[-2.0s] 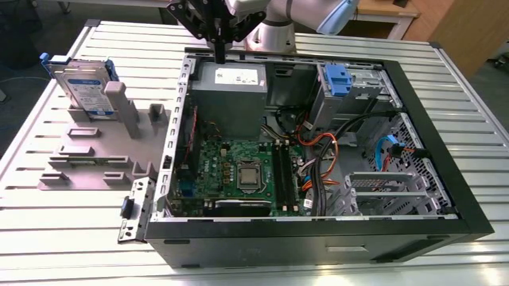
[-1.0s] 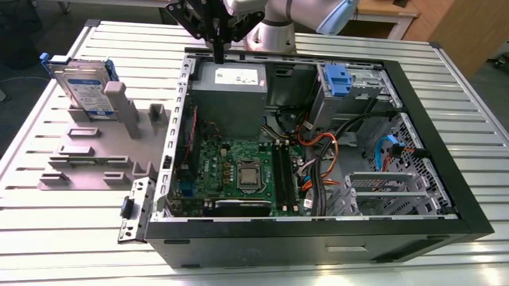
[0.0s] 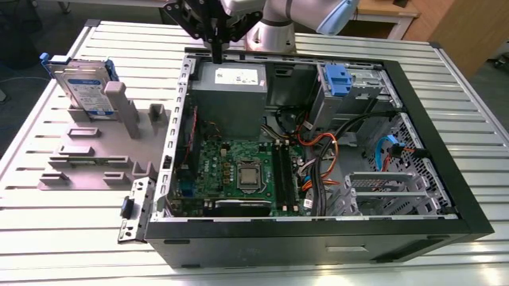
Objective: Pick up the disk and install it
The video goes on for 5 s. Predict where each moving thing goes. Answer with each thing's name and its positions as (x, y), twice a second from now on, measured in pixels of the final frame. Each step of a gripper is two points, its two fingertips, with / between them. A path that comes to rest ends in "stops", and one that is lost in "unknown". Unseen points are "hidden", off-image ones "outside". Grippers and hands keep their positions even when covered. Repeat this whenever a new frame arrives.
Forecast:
gripper: (220, 61)/(220, 61) (220, 61)/(219, 61) (219, 61)/(219, 61) (218, 61)/(218, 61) (218, 61)/(217, 61) (217, 61)/(216, 61) (216, 61)/(216, 61) (215, 61)/(215, 61) (214, 61)/(214, 61) (212, 61)/(211, 61) (210, 61)/(209, 61)

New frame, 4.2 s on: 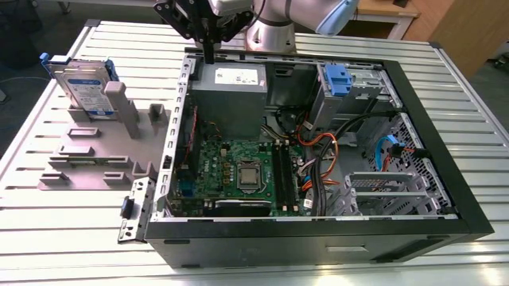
gripper: (213, 61)/(213, 61) (211, 61)/(211, 61) (209, 60)/(209, 60) (208, 60)/(207, 60) (206, 58)/(206, 58) (206, 58)/(206, 58) (206, 58)/(206, 58) (204, 57)/(203, 57) (195, 56)/(195, 56) (189, 55)/(189, 55) (189, 55)/(188, 55)

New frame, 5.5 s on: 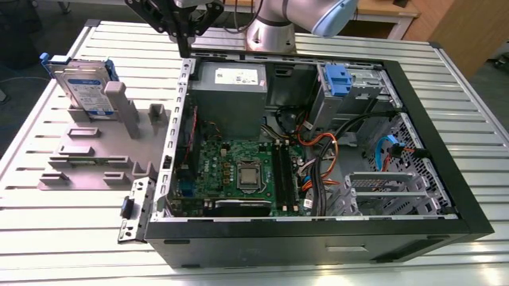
gripper: (189, 55)/(188, 55) (186, 55)/(185, 55) (179, 54)/(179, 54) (173, 53)/(173, 53) (167, 52)/(167, 52) (165, 51)/(164, 51) (165, 51)/(164, 51) (164, 51)/(163, 51) (158, 49)/(158, 49) (149, 47)/(149, 47) (138, 46)/(137, 46)

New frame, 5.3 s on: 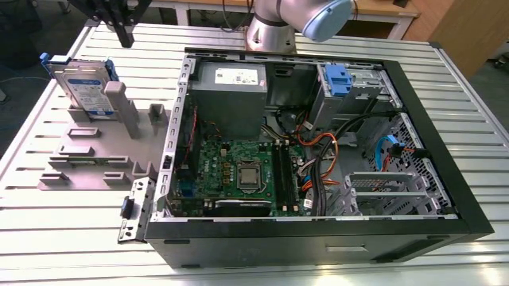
gripper: (131, 45)/(131, 45) (122, 43)/(122, 43) (121, 43)/(120, 43) (121, 43)/(121, 43) (121, 43)/(120, 43) (117, 43)/(116, 43) (110, 43)/(110, 43) (101, 42)/(100, 42) (94, 42)/(93, 42) (86, 42)/(86, 42) (84, 42)/(83, 42)

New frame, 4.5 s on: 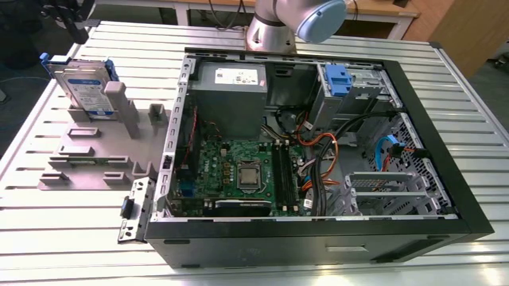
gripper: (86, 42)/(86, 42) (84, 42)/(83, 42) (84, 42)/(83, 42) (84, 42)/(83, 42) (82, 42)/(81, 42) (75, 43)/(74, 43) (65, 44)/(65, 44) (58, 45)/(57, 45) (54, 47)/(53, 47) stops

